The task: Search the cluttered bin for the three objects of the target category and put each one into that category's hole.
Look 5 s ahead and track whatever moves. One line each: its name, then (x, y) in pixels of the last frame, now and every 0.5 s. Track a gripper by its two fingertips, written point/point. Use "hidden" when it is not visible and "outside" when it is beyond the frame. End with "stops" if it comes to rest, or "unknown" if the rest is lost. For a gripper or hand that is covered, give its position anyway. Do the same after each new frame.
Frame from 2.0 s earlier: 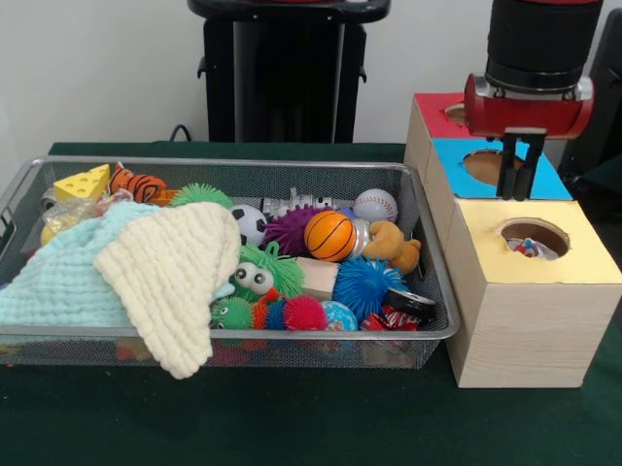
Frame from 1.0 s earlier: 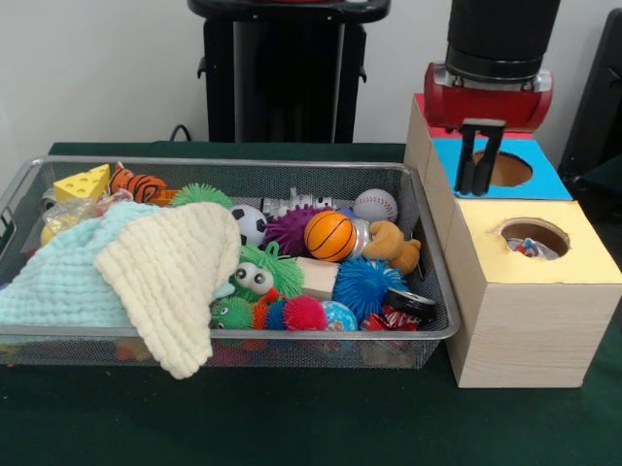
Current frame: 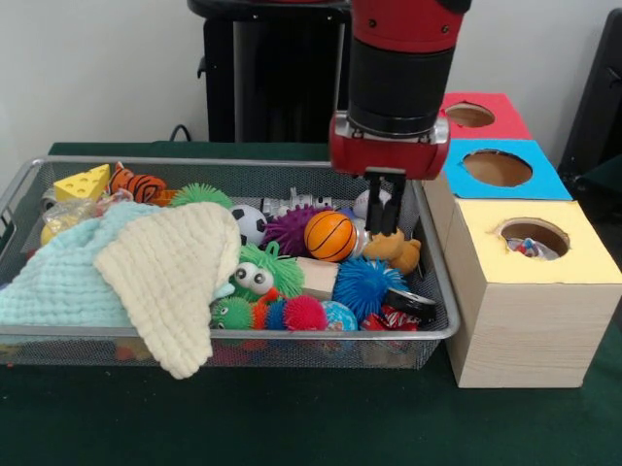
cream cloth: (172, 276) (172, 276) (172, 276) (172, 276) (172, 276) (173, 276) (177, 274) (191, 265) (200, 262) stops
gripper: (380, 232)/(380, 232) (342, 248)/(342, 248) (330, 254)/(330, 254) (297, 257)/(297, 257) (255, 250)/(255, 250) (217, 230)/(217, 230) (209, 233)/(209, 233) (234, 260)/(234, 260) (251, 271)/(235, 271) (265, 274)/(231, 275) (266, 273)/(232, 274)

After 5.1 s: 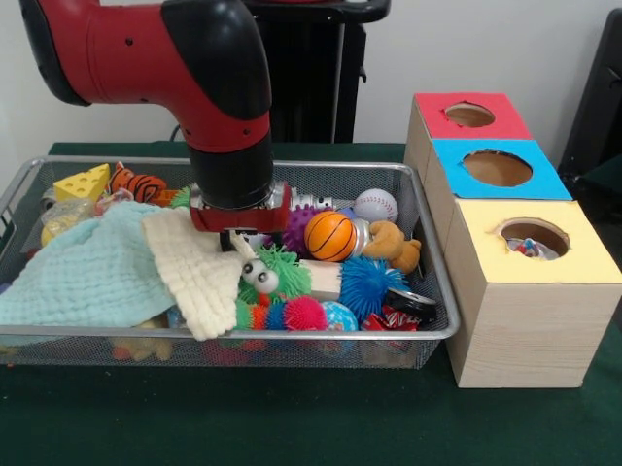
cream cloth: (197, 266) (196, 267) (194, 269) (205, 274) (328, 287) (380, 271) (354, 255) (342, 250) (332, 251) (322, 257) (319, 258)
green spiky toy with big eyes: (273, 277) (274, 278) (275, 278) (283, 275) (385, 249) (410, 219) (389, 208) (373, 205) (368, 216) (371, 241) (371, 249)
gripper: (270, 272)/(236, 273) (253, 273)/(253, 273) (254, 273)/(254, 273) (276, 244)/(276, 244) (352, 205)/(352, 205) (384, 178)/(384, 178) (366, 169)/(366, 169) (355, 169)/(355, 169) (348, 165)/(341, 165) (372, 164)/(334, 164) (376, 167)/(339, 166)

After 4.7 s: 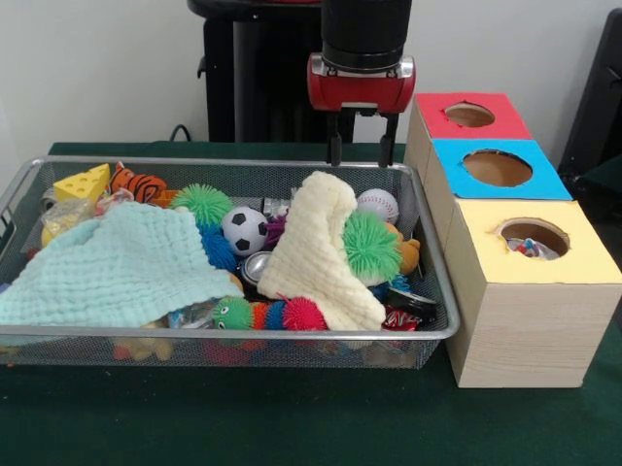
gripper: (373, 165)/(335, 165) (376, 166)/(339, 166) (376, 170)/(338, 170) (376, 171)/(337, 170) (360, 180)/(318, 179) (308, 215)/(263, 211) (250, 244)/(205, 239) (210, 258)/(168, 254) (191, 273)/(151, 269) (194, 288)/(156, 285) (203, 307)/(183, 306)

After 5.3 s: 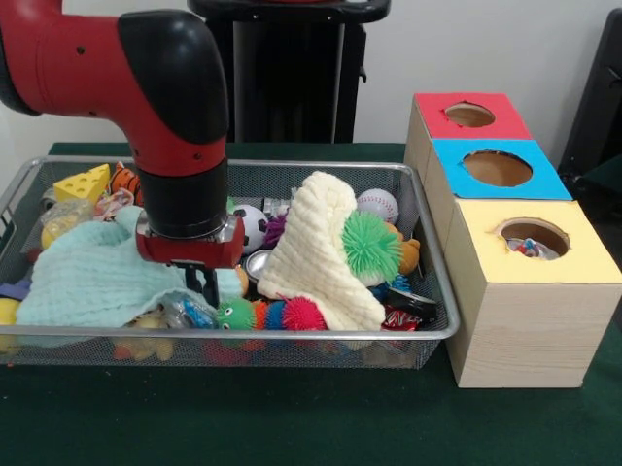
light blue cloth: (121, 275) (126, 276) (150, 265) (212, 246) (291, 233) (338, 221) (348, 211) (343, 211) (336, 215) (325, 219) (319, 278)
crumpled polka-dot paper: hidden hidden (149, 280) (152, 272) (176, 261) (200, 258) stops
gripper: (200, 312)/(200, 312) (206, 314)/(206, 314) (226, 273)/(226, 273) (290, 210)/(290, 210) (367, 162)/(367, 162) (412, 123)/(412, 123) (432, 101)/(432, 101) (416, 101)/(416, 101) (400, 110)/(400, 110) (375, 118)/(375, 118) (382, 136)/(335, 132)

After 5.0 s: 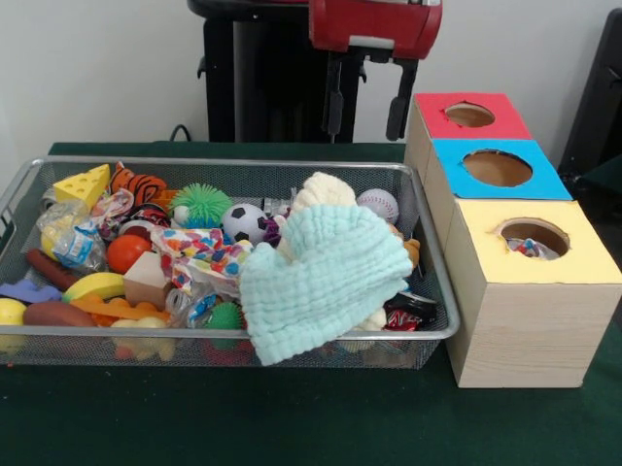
gripper: (382, 136)/(335, 132) (386, 145)/(340, 141) (390, 147)/(345, 143) (362, 168)/(318, 164) (333, 213)/(289, 210) (332, 254)/(287, 253) (330, 281)/(284, 279) (281, 267)/(235, 264) (230, 234)/(182, 230) (239, 238)/(192, 235) (232, 250)/(188, 247)

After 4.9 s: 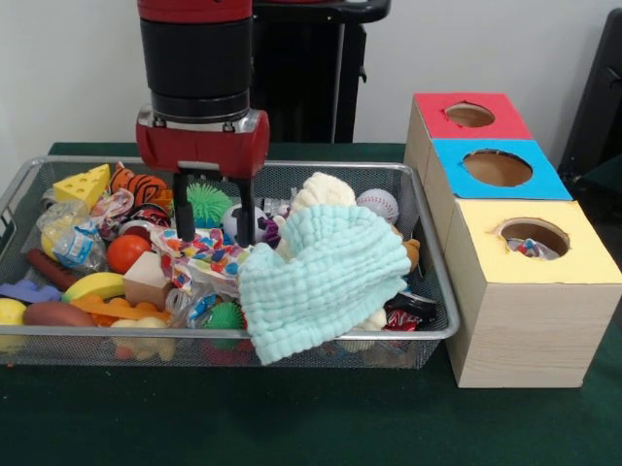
crumpled polka-dot paper: (204, 260) (204, 260) (204, 260) (206, 260) (209, 262) (211, 261) (225, 257) (254, 229) (295, 187) (343, 169) (369, 152)
gripper: (235, 247)/(190, 244) (210, 254)/(168, 250) (193, 251)/(153, 247) (199, 255)/(161, 253) (209, 267)/(171, 265) (196, 274)/(196, 274) (214, 275)/(214, 275) (247, 241)/(247, 241) (298, 186)/(298, 186) (333, 160)/(333, 160) (360, 141)/(360, 141)

